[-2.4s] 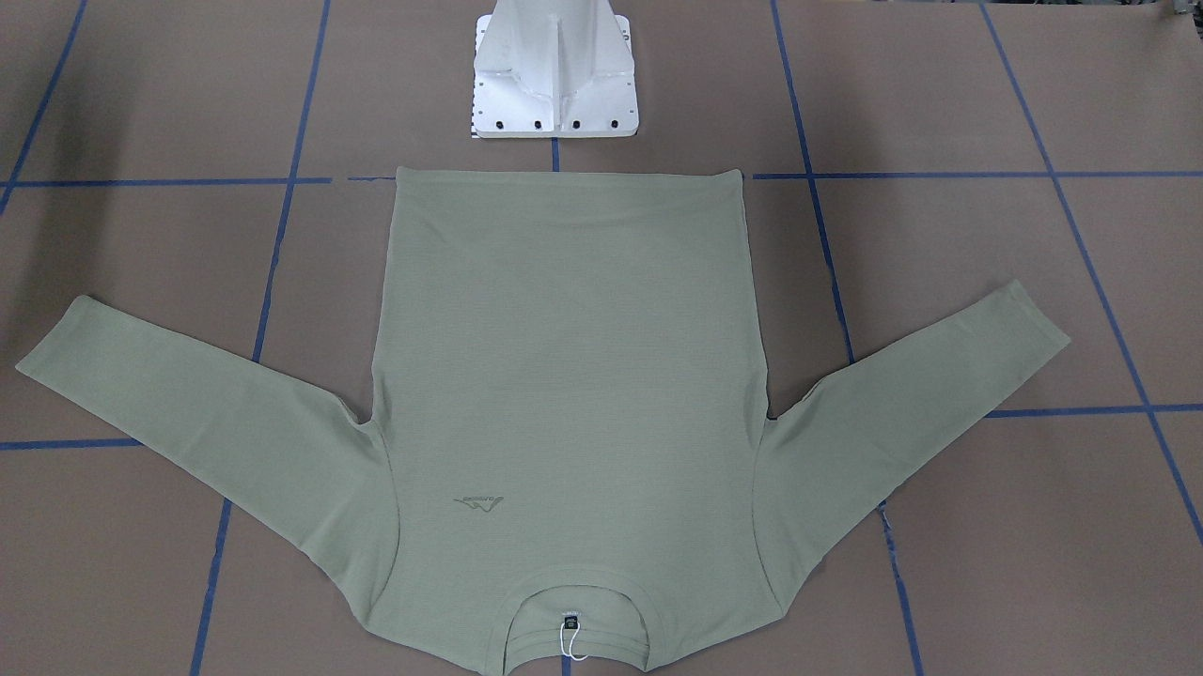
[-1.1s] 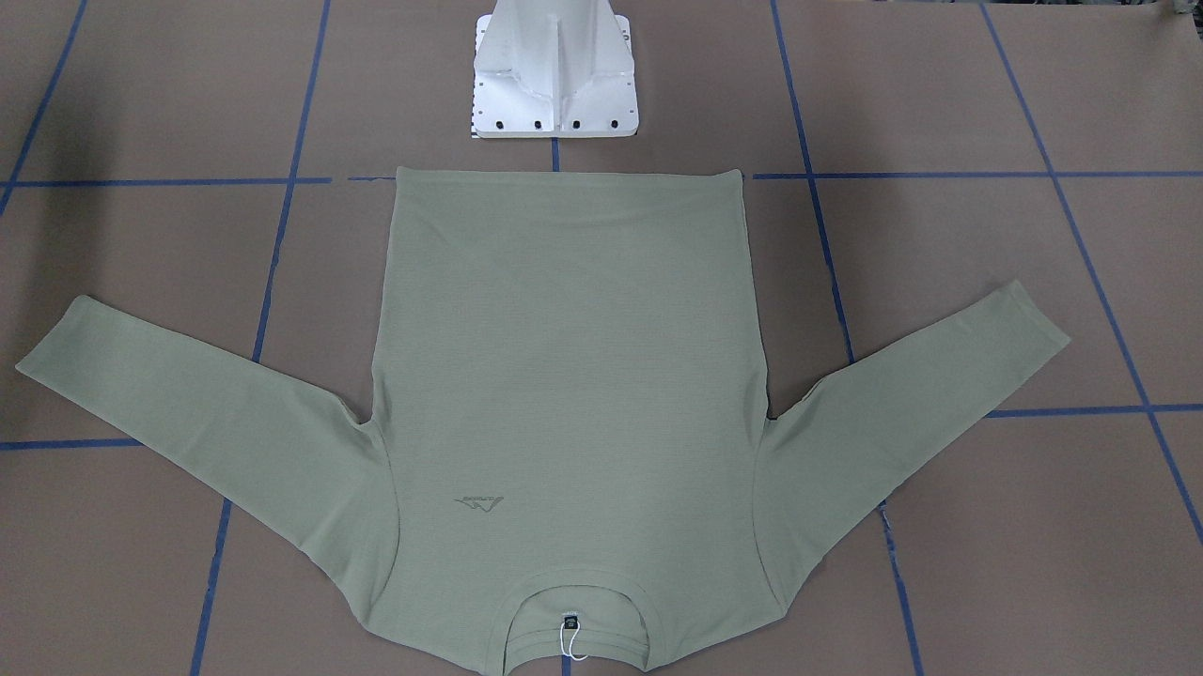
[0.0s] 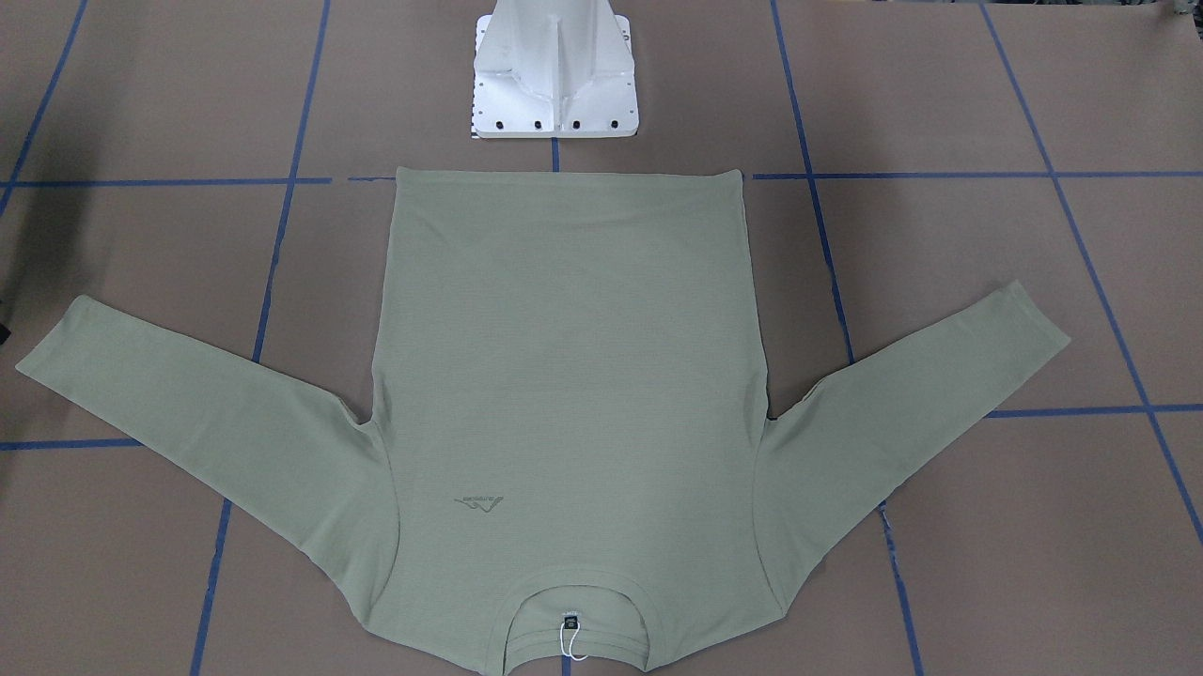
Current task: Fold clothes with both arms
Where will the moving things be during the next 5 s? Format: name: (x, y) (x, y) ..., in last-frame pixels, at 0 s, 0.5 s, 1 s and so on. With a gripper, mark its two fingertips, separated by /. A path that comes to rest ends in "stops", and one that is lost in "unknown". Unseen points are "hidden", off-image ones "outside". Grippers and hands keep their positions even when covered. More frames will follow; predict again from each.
green long-sleeve shirt: (560, 422) (560, 422) (560, 422) (560, 422) (560, 422) (563, 423) (575, 423) (586, 424) (599, 423) (608, 422) (609, 422)
robot's right gripper: (5, 341)/outside (44, 362)/outside (49, 370)/(5, 373) (53, 369)/(12, 372) (52, 370)/(18, 372) (45, 370)/(43, 370) (76, 348)/(74, 348) (232, 351)/(229, 351) (493, 411)/(490, 410) (679, 396)/(677, 395) (731, 380)/(729, 380)

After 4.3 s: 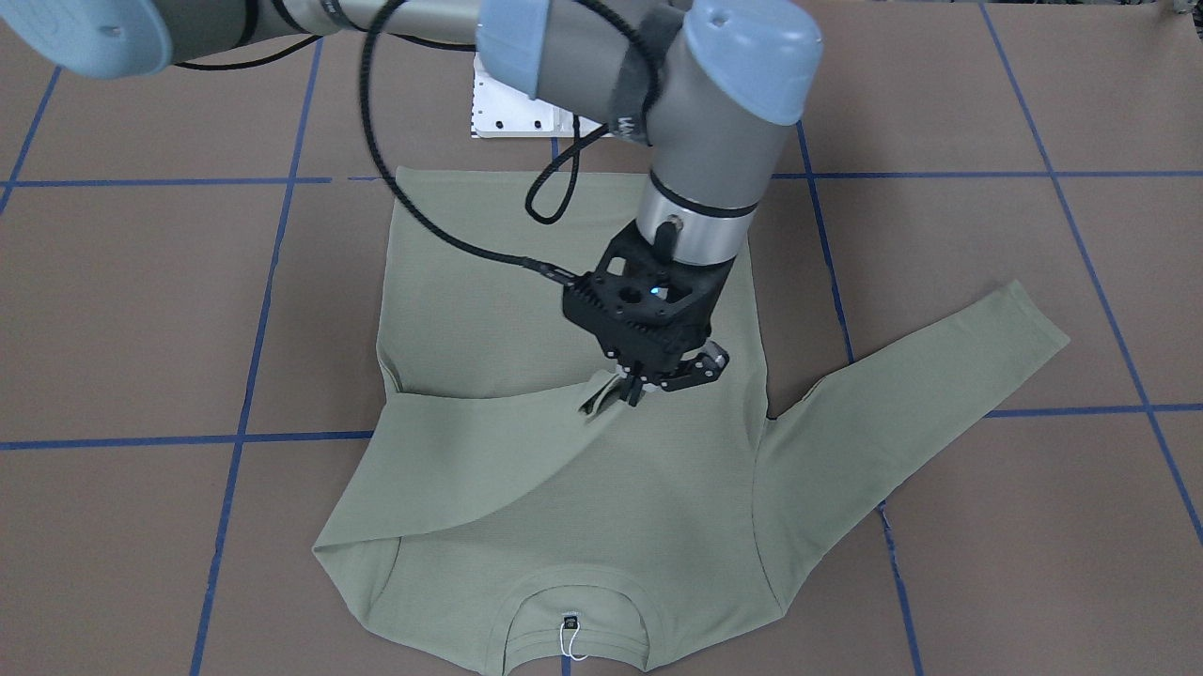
robot's left gripper: outside outside outside outside outside outside outside/(1126, 193) (1117, 283)/(1034, 244) (1110, 270)/(1034, 238) (1084, 283)/(1019, 252) (1046, 286)/(989, 254)
robot's right gripper: (626, 401)/(624, 400) (723, 385)/(721, 384) (738, 394)/(729, 390) (761, 409)/(722, 389) (754, 421)/(671, 378) (622, 463)/(528, 419) (435, 464)/(331, 438) (176, 450)/(60, 451) outside outside outside

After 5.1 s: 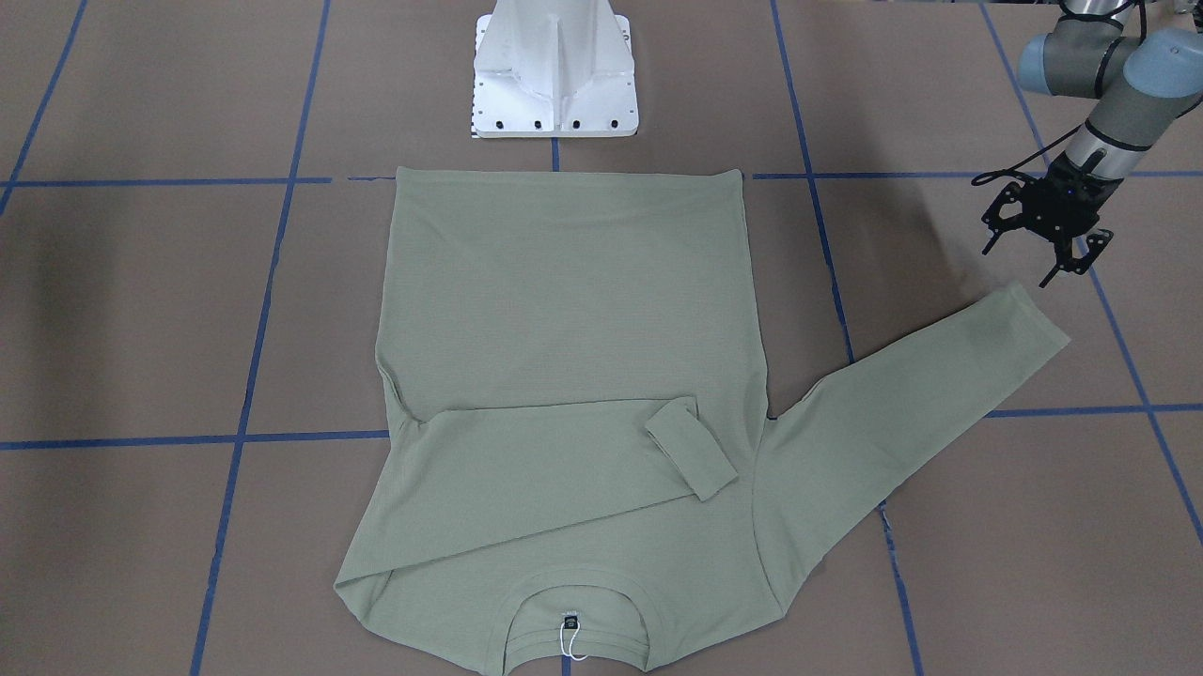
green long-sleeve shirt: (611, 422) (611, 422) (610, 422) (608, 422) (602, 423) (590, 424) (581, 424) (573, 423) stops
robot's left gripper: (1041, 286)/(986, 254) (1034, 296)/(988, 270) (1026, 300)/(993, 282) (1003, 291)/(1001, 291) (995, 314)/(993, 313) (887, 392)/(886, 391) (613, 437)/(611, 436) (452, 409)/(450, 408) (414, 370)/(412, 369) (444, 368)/(408, 348) (556, 405)/(487, 365)

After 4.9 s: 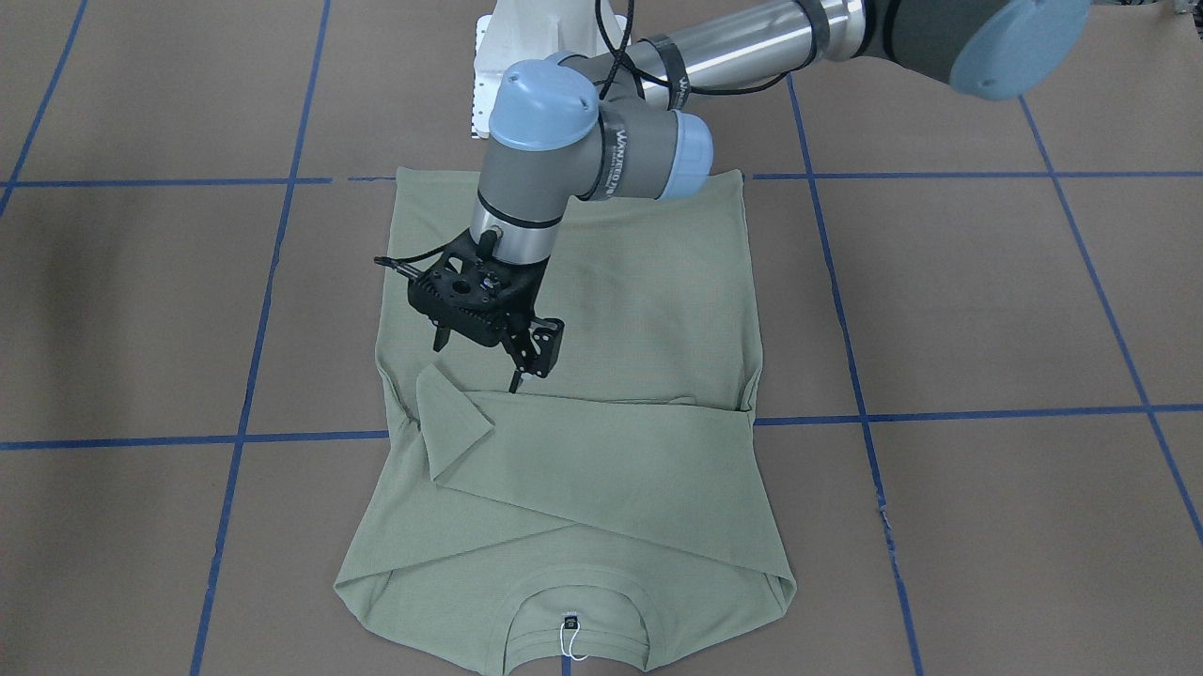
robot's left gripper: (513, 388)/(446, 350) (705, 434)/(630, 385) (921, 399)/(834, 353) (996, 379)/(905, 336) (996, 348)/(907, 305) stops
robot's right gripper: outside (66, 365)/outside (291, 368)/(206, 373) (444, 403)/(369, 399) (490, 431)/(436, 426) (494, 428)/(456, 424) (501, 427)/(471, 425) (497, 430)/(469, 429) (484, 429)/(479, 428) (472, 428)/(472, 428) (412, 422)/(412, 422)

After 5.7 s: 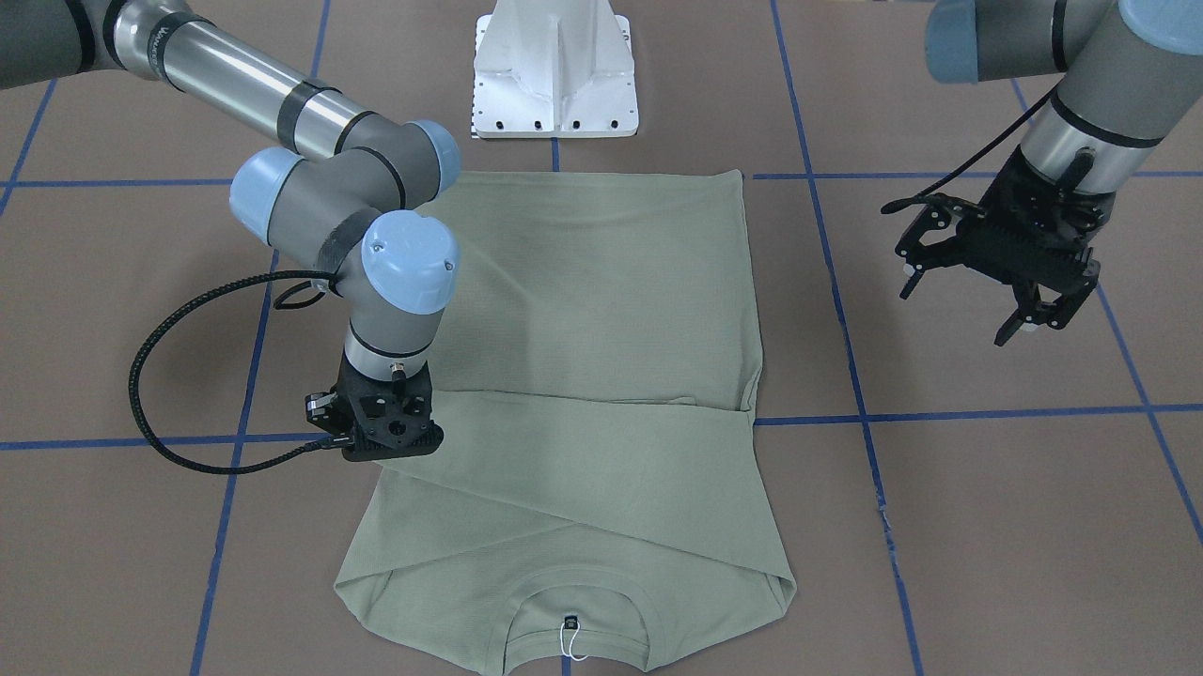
robot's left gripper: (995, 338)/(909, 296) (996, 337)/(911, 295) (984, 330)/(902, 286) (980, 321)/(897, 278) (970, 302)/(888, 256) (945, 275)/(863, 229) (900, 246)/(833, 215) (779, 209)/(743, 200) (740, 184)/(707, 177) (745, 182)/(711, 177) (752, 178)/(719, 174)
robot's right gripper: (361, 445)/(360, 445) (377, 457)/(355, 460) (412, 424)/(335, 426) (373, 331)/(298, 333) (357, 256)/(290, 256) (349, 199)/(291, 198) (364, 180)/(312, 177) stops

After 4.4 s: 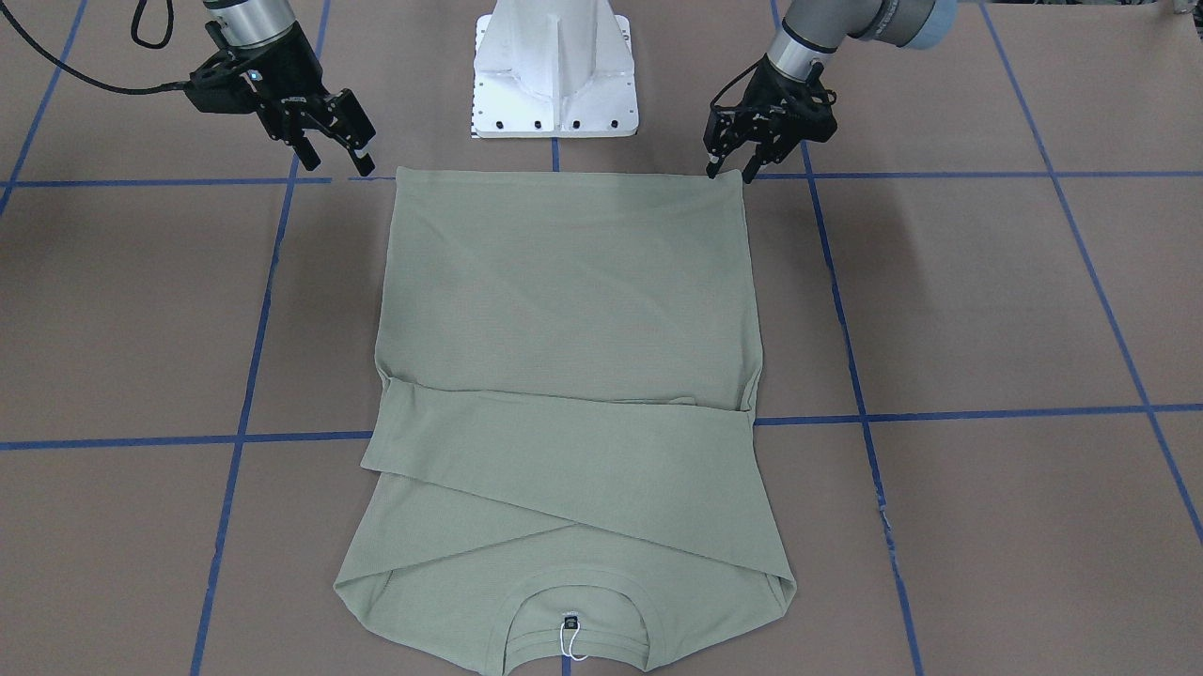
robot's left gripper: (743, 182)/(710, 177) (752, 179)/(718, 174) (750, 177)/(717, 173) (744, 176)/(713, 173) (738, 175)/(712, 172) (737, 177)/(714, 174) (727, 176)/(725, 176) (720, 168)/(719, 168) (714, 164)/(713, 164) stops
robot's right gripper: (369, 176)/(319, 171) (368, 177)/(318, 172) (369, 178)/(319, 172) (369, 178)/(319, 172) (370, 178)/(320, 172) (369, 179)/(319, 173) (369, 178)/(319, 173) (368, 183)/(322, 175) (391, 174)/(350, 166) (408, 180)/(378, 175) (414, 178)/(384, 174)

